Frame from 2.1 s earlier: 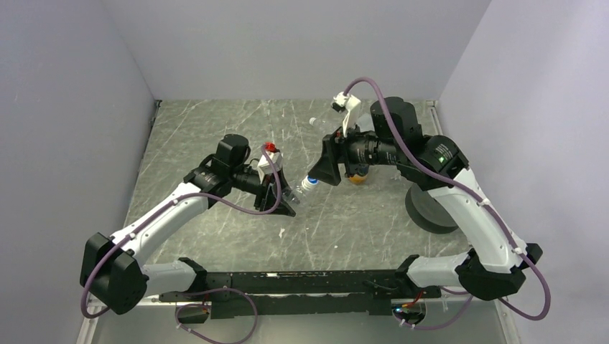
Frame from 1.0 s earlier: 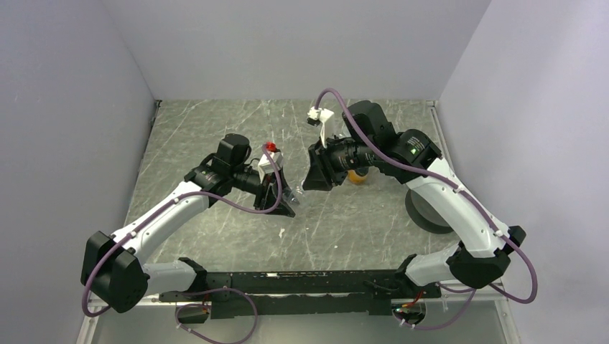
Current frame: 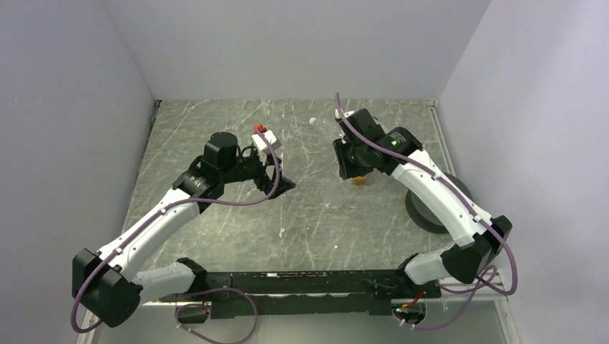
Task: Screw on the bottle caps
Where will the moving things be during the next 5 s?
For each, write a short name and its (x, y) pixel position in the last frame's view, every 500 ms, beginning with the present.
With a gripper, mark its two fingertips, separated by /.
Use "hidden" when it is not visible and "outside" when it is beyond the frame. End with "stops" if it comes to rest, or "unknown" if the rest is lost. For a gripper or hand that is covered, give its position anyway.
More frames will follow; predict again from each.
clear bottle with blue-white cap: hidden hidden hidden hidden hidden hidden (296, 234) (277, 233) (258, 237) (268, 222) (305, 193)
robot's left gripper: (281, 162)/(295, 185) (279, 161)/(298, 175) (280, 165)/(298, 178) (280, 165)/(299, 177) (280, 166)/(299, 178) (281, 167)/(299, 179) (280, 167)/(299, 178) (263, 174)/(286, 179) (241, 218)/(266, 214) (258, 216)/(278, 211) (302, 178)/(317, 171)
robot's right gripper: (343, 173)/(352, 171) (347, 170)/(356, 167) (345, 169)/(354, 167) (343, 170)/(357, 167) (341, 171)/(357, 167) (339, 172)/(356, 168) (331, 173)/(354, 168) (323, 199)/(350, 193) (306, 210)/(332, 204) (310, 208)/(335, 204) (330, 191)/(352, 190)

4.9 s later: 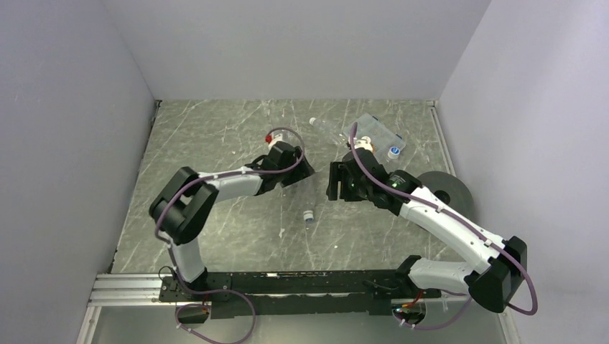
clear bottle with blue-white cap: (303, 194) (311, 190) (310, 190) (313, 188) (313, 165) (314, 162) (314, 166) (310, 166) (314, 170) (309, 177) (299, 183)
robot's left gripper: (297, 179)/(314, 172) (306, 177)/(322, 171) (295, 186)/(315, 178) (268, 173)/(289, 165) (282, 154)/(298, 172) (300, 152)/(306, 183) (303, 146)/(311, 170) (309, 146)/(316, 166) (314, 159)/(314, 161) (308, 182)/(308, 184) (312, 198)/(312, 200)
robot's right gripper: (328, 192)/(350, 191) (328, 194)/(353, 193) (310, 200)/(337, 196) (310, 202)/(329, 198) (321, 176)/(329, 175) (324, 188)/(331, 187) (318, 177)/(324, 181) (317, 180)/(322, 184) (319, 180)/(324, 185) (341, 154)/(365, 153) (316, 172)/(338, 164)

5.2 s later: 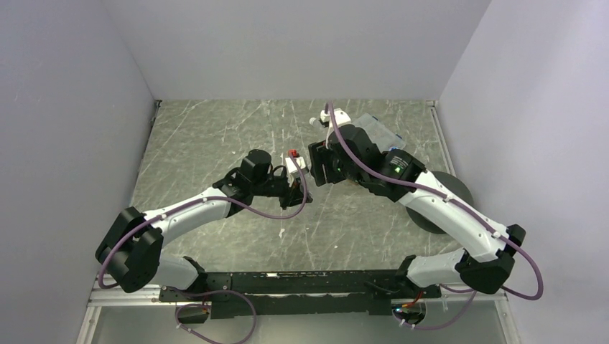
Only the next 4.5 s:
clear bottle with blue-white cap: (299, 183) (299, 183) (299, 182) hidden hidden hidden hidden (315, 182) stops
robot's left gripper: (312, 198)/(312, 200) (312, 197)/(313, 198) (309, 185)/(318, 204) (298, 171)/(314, 185) (302, 174)/(320, 183) (309, 178)/(327, 186) (310, 176)/(328, 185) (306, 174)/(325, 183) (285, 164)/(307, 169) (268, 147)/(294, 149)
robot's right gripper: (313, 170)/(333, 163) (311, 171)/(324, 166) (319, 173)/(328, 170) (342, 170)/(351, 168) (342, 171)/(351, 169) (341, 172)/(352, 169) (339, 173)/(353, 170) (336, 175)/(357, 171) (328, 170)/(358, 164) (325, 159)/(355, 154)

